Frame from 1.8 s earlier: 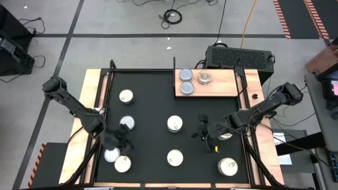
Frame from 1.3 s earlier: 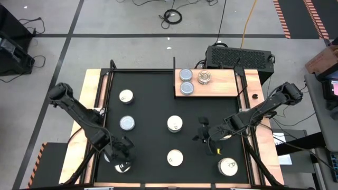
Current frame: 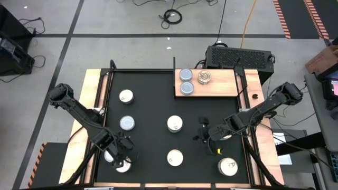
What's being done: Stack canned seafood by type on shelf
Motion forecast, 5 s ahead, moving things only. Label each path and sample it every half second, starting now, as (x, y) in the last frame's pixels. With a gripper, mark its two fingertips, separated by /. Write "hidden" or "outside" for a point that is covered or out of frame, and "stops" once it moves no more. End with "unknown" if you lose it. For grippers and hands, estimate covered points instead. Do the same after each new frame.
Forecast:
gold pull-tab can: (123, 164) (123, 164) (123, 164) (123, 165) (127, 166) (143, 146) (160, 126) (177, 106) (193, 94) (210, 83) (209, 85)
left gripper: (115, 168)/(130, 162) (116, 167)/(130, 160) (116, 165)/(129, 159) (117, 165)/(128, 159) (119, 164)/(130, 158) (136, 145)/(145, 139) (152, 126)/(160, 119) (169, 107)/(174, 100) (185, 96)/(190, 89) (201, 85)/(205, 78) (201, 87)/(205, 80)
right gripper: (212, 155)/(202, 141) (212, 155)/(202, 141) (211, 156)/(202, 141) (211, 156)/(202, 141) (211, 156)/(202, 141) (213, 152)/(205, 139) (215, 149)/(207, 136) (218, 145)/(210, 133) (219, 146)/(212, 133) stops

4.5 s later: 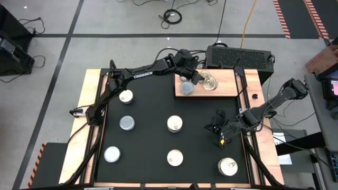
gold pull-tab can: (210, 83) (209, 85) (208, 86) (206, 88) (204, 88) stops
left gripper: (201, 85)/(205, 78) (201, 87)/(205, 80) (200, 88)/(205, 81) (198, 88)/(203, 82) (197, 89)/(202, 82) (197, 89)/(202, 82) (193, 89)/(199, 81) (171, 93)/(179, 79) (148, 96)/(160, 78) (137, 99)/(148, 78) (136, 100)/(148, 79)
right gripper: (221, 148)/(213, 134) (221, 148)/(212, 133) (220, 147)/(212, 132) (219, 146)/(211, 131) (219, 146)/(211, 131) (219, 146)/(211, 131) (217, 143)/(210, 129) (214, 133)/(208, 119) (210, 123)/(206, 110) (208, 113)/(204, 101) (206, 112)/(202, 100)

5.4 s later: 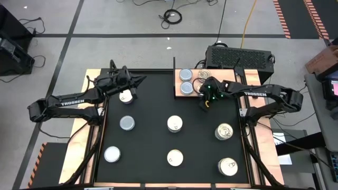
left gripper: (136, 99)/(147, 77) (136, 99)/(147, 77) (136, 99)/(147, 77) (136, 100)/(147, 79) (135, 101)/(148, 81) (134, 103)/(147, 87) (132, 104)/(146, 92) (137, 110)/(152, 100) (146, 121)/(163, 112) (146, 129)/(165, 120) (147, 130)/(166, 121)
right gripper: (205, 111)/(201, 98) (205, 110)/(201, 97) (205, 108)/(202, 96) (205, 108)/(201, 96) (204, 110)/(200, 98) (203, 122)/(198, 110) (202, 133)/(196, 122) (201, 143)/(194, 131) (195, 142)/(189, 130) (190, 131)/(186, 119) (189, 126)/(185, 114)

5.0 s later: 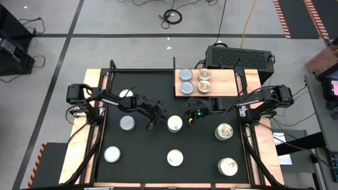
right gripper: (189, 126)/(185, 114) (187, 127)/(183, 116) (185, 128)/(181, 118) (186, 131)/(182, 120) (186, 133)/(182, 121) (184, 133)/(179, 122) (183, 133)/(178, 121) (183, 131)/(179, 120) (183, 129)/(179, 118) stops

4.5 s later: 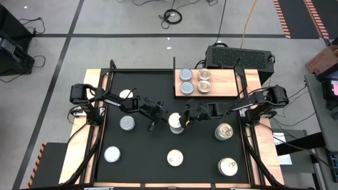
left gripper: (149, 131)/(167, 122) (150, 126)/(167, 118) (152, 121)/(167, 114) (157, 117)/(172, 112) (162, 119)/(175, 114) (164, 125)/(176, 118) (164, 127)/(177, 119) (164, 127)/(176, 119) (164, 126)/(176, 118) (164, 124)/(175, 118) (169, 121)/(179, 115)
right gripper: (183, 127)/(180, 116) (184, 128)/(180, 117) (184, 129)/(181, 118) (185, 130)/(182, 119) (185, 130)/(182, 119) (185, 130)/(182, 119) (185, 129)/(182, 118) (185, 129)/(182, 118) (187, 128)/(183, 117) (190, 128)/(186, 116) (199, 130)/(196, 118)

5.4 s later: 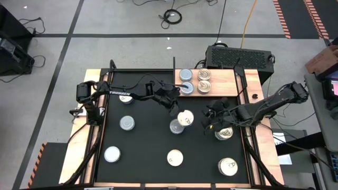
gold pull-tab can: (185, 118) (191, 97) (201, 77) (207, 69) (206, 69) (205, 69) (205, 70) stops
left gripper: (176, 117)/(184, 111) (180, 98)/(189, 89) (191, 79)/(199, 70) (196, 71)/(203, 63) (196, 71)/(203, 63) (196, 71)/(202, 63) (196, 72)/(202, 64) (196, 73)/(202, 66) (196, 70)/(204, 63) (190, 62)/(203, 53) (168, 76)/(184, 70)
right gripper: (206, 133)/(203, 121) (210, 134)/(205, 122) (211, 134)/(206, 122) (211, 134)/(206, 122) (211, 134)/(206, 122) (211, 134)/(206, 122) (211, 134)/(206, 122) (211, 134)/(206, 122) (211, 134)/(206, 122) (211, 134)/(206, 122) (214, 137)/(209, 125)

